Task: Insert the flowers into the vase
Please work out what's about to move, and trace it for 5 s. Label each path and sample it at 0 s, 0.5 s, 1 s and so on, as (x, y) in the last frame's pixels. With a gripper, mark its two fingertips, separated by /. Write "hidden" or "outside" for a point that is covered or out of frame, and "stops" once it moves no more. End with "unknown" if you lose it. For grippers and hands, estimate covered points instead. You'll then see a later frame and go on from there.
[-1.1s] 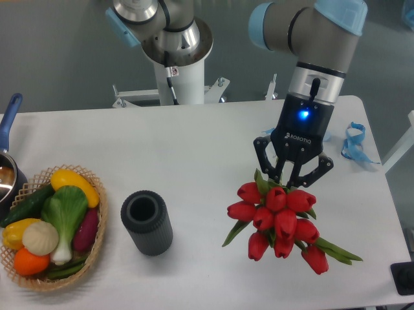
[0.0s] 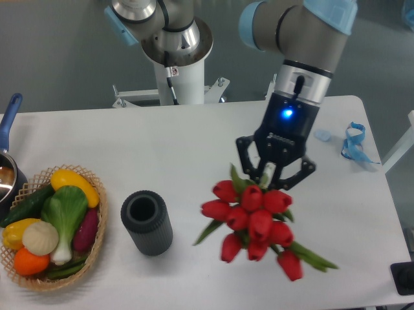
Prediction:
red tulip bouquet: (257, 223) (210, 194) (162, 165) (115, 136) (120, 152) (127, 174) (135, 192) (141, 203) (144, 205) (141, 208) (138, 211)
gripper: (261, 206)/(253, 203) (202, 194)/(194, 188) (152, 167)/(146, 160) (123, 163)/(118, 156) (126, 175)/(121, 168) (131, 187)/(126, 180) (137, 203)/(132, 195) (143, 211)/(138, 203) (159, 220)/(143, 196) (174, 223)/(150, 188) (218, 207)/(188, 178)

